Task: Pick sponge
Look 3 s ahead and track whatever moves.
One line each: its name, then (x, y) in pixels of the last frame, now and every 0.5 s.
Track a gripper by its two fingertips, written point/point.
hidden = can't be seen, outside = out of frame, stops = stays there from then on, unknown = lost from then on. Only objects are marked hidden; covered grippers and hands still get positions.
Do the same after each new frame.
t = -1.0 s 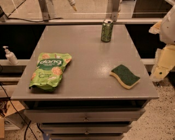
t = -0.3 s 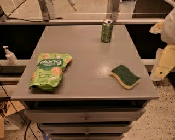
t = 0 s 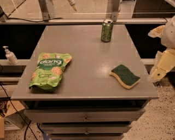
robot gripper: (149, 34)/(150, 80) (138, 41)/(138, 81) (139, 42)/(136, 80) (137, 49)/(130, 81) (132, 55)/(124, 83) (125, 63)/(119, 83) (122, 65)/(117, 79)

